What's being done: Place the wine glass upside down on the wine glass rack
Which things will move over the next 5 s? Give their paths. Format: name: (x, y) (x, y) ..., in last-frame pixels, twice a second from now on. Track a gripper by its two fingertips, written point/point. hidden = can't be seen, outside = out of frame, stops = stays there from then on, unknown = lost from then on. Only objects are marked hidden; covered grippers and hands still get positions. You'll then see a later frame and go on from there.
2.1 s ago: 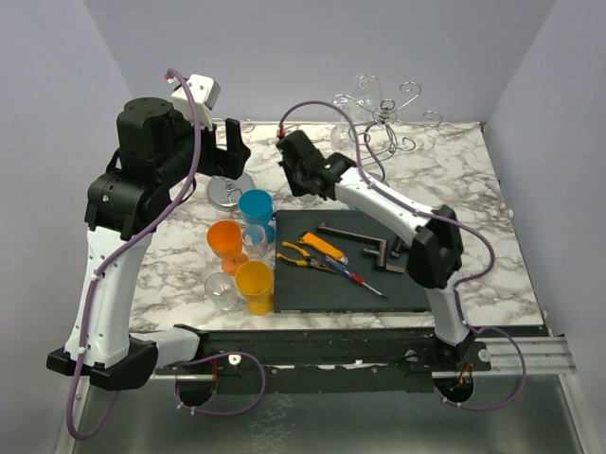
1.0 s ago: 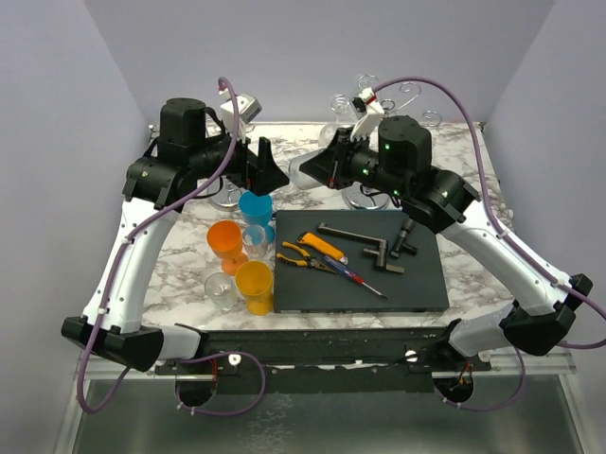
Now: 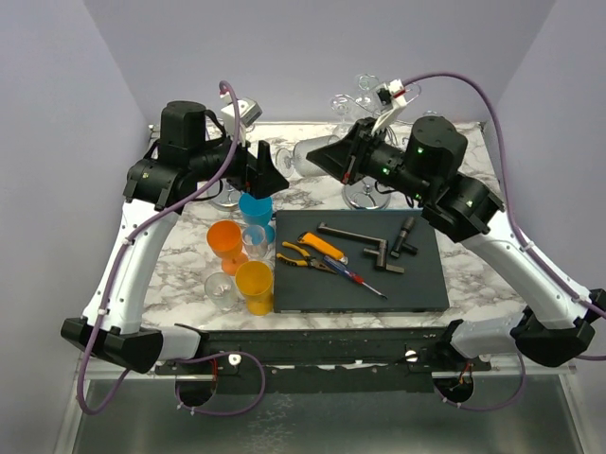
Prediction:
clear textured wine glass: (310, 157) (309, 150) (307, 151) (304, 158) (301, 157) (300, 162) (297, 186) (299, 194) (303, 196) (314, 196) (346, 184)
robot's left gripper: (267, 168)/(289, 183) (270, 161)/(289, 175) (269, 156)/(292, 171) (273, 157)/(287, 166) (281, 162)/(282, 163) (276, 147)/(277, 148) (283, 161)/(283, 163) (292, 167)/(292, 169) (293, 168)/(293, 170) (300, 152)/(299, 192) (280, 143)/(292, 188)
robot's right gripper: (310, 154)/(310, 154) (308, 146)/(308, 146) (301, 153)/(301, 153) (298, 157)/(299, 157) (296, 162)/(297, 161) (299, 191)/(321, 185) (304, 200)/(327, 184) (290, 220)/(304, 198) (290, 226)/(300, 210) (299, 221)/(312, 206) (333, 198)/(354, 188)

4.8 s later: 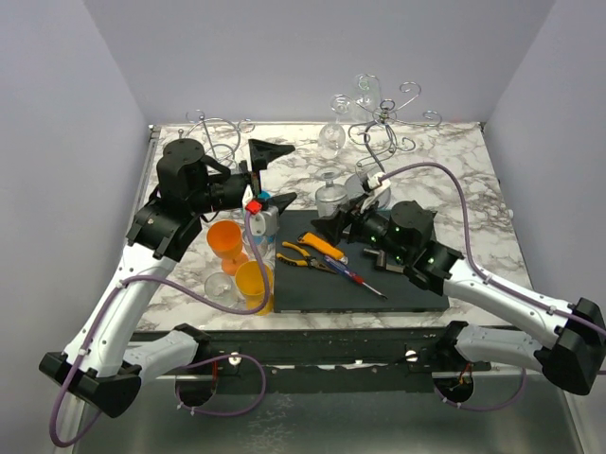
clear textured wine glass: (330, 196) (371, 167) (374, 155) (369, 153) (367, 151) (365, 148) (362, 146) (361, 147) (359, 146) (350, 146) (354, 150)
robot's left gripper: (295, 150)/(298, 195) (266, 141)/(287, 183) (263, 144)/(288, 185) (262, 144)/(287, 185) (259, 147)/(284, 188) (260, 151)/(284, 191) stops
robot's right gripper: (315, 216)/(334, 203) (352, 180)/(374, 173) (355, 173)/(376, 166) (349, 168)/(370, 161) (348, 163)/(369, 158) (346, 160)/(367, 155) (339, 155)/(360, 149) (342, 159)/(365, 157) (343, 151)/(367, 151) (333, 154)/(357, 151) (328, 159)/(353, 155)

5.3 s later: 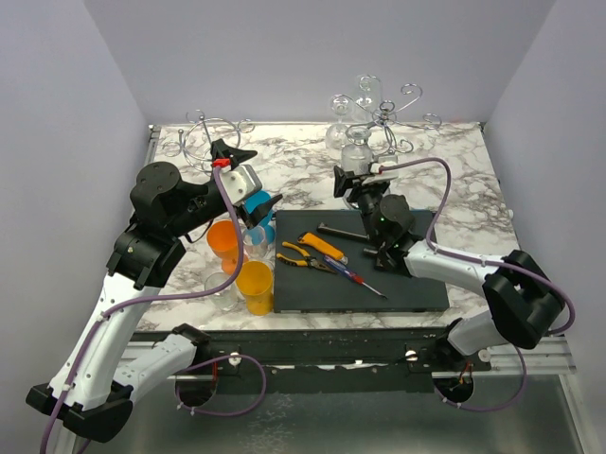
robot's left gripper: (258, 154)/(283, 195) (259, 154)/(283, 195) (259, 154)/(283, 195) (268, 138)/(293, 177) (297, 92)/(324, 123) (347, 82)/(370, 113) (368, 94)/(385, 117) (374, 97)/(385, 113) (376, 97)/(381, 103) (378, 101)/(382, 106) (380, 102)/(384, 107)
robot's right gripper: (337, 165)/(363, 162) (340, 167)/(365, 165) (339, 169)/(372, 167) (364, 160)/(397, 159) (409, 102)/(440, 114) (437, 110)/(454, 121) (439, 125)/(446, 129) (440, 125)/(441, 126) (434, 135)/(434, 135) (433, 122)/(446, 132) (434, 110)/(446, 120)

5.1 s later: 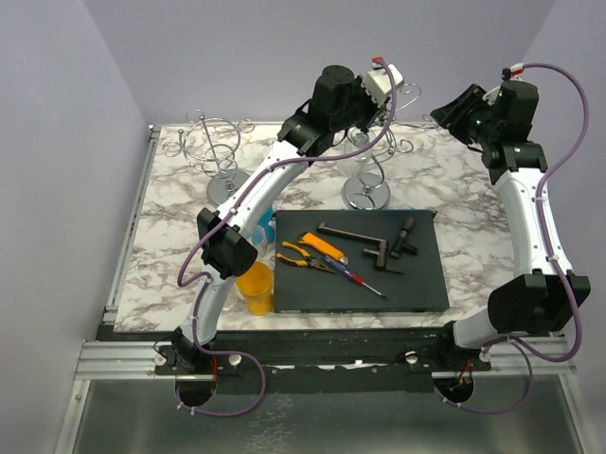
robot's left gripper: (381, 103)/(384, 106) (382, 103)/(383, 105) (383, 103)/(384, 105) (385, 101)/(387, 103) (388, 100)/(390, 103) (390, 101)/(392, 104) (391, 101)/(392, 104) (391, 101)/(392, 104) (391, 101)/(393, 103) (395, 101)/(397, 103) (392, 92)/(403, 107)
robot's right gripper: (434, 113)/(444, 120) (439, 121)/(439, 121) (438, 128)/(438, 128) (434, 135)/(436, 137) (440, 104)/(456, 115) (430, 97)/(444, 110) (431, 93)/(439, 102) (433, 102)/(434, 102) (440, 108)/(441, 109) (448, 115)/(449, 116) (457, 121)/(457, 122)

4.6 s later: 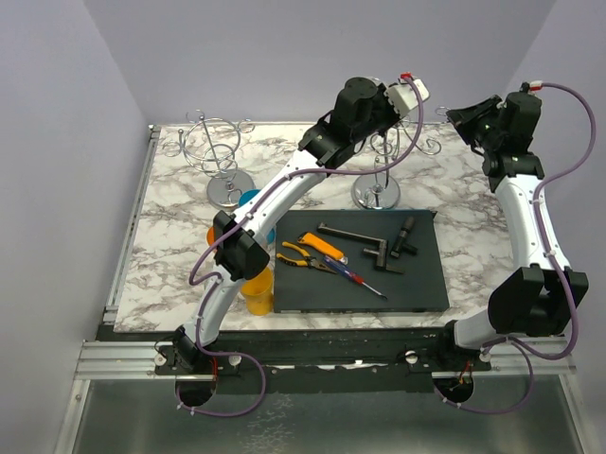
robot's left gripper: (395, 100)/(397, 103) (390, 91)/(402, 107) (399, 88)/(416, 108) (404, 101)/(426, 118) (408, 100)/(414, 104) (408, 97)/(411, 100) (407, 94)/(421, 109) (383, 82)/(411, 114) (331, 84)/(363, 117) (299, 104)/(333, 135) (297, 111)/(330, 141)
robot's right gripper: (450, 115)/(451, 116) (457, 121)/(458, 122) (458, 121)/(458, 122) (458, 121)/(458, 122) (457, 121)/(458, 122) (459, 125)/(460, 126) (461, 127)/(462, 129) (461, 119)/(471, 132) (474, 105)/(490, 119) (416, 70)/(438, 77) (406, 98)/(426, 101)

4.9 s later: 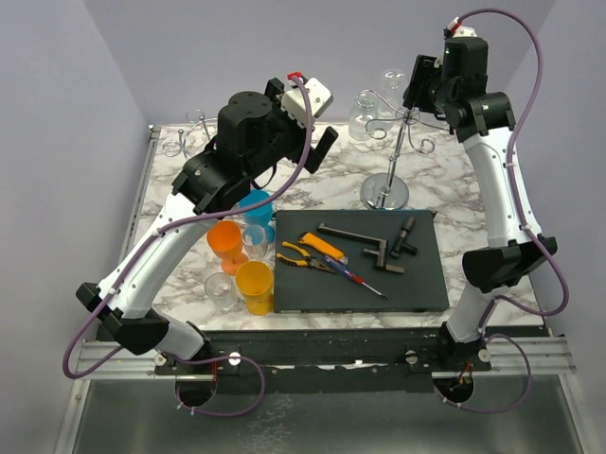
robot's left gripper: (297, 109)/(331, 139) (296, 111)/(330, 141) (295, 110)/(329, 141) (295, 110)/(329, 141) (295, 110)/(329, 141) (289, 111)/(324, 142) (265, 108)/(302, 136) (158, 124)/(203, 136) (153, 147)/(197, 152) (136, 151)/(182, 156) (136, 151)/(182, 155)
robot's right gripper: (405, 95)/(427, 98) (402, 107)/(412, 107) (407, 107)/(410, 107) (404, 105)/(404, 105) (406, 107)/(406, 107) (396, 94)/(412, 97) (392, 66)/(422, 72) (251, 176)/(279, 162) (204, 281)/(223, 262) (197, 300)/(210, 284) (200, 302)/(208, 293)

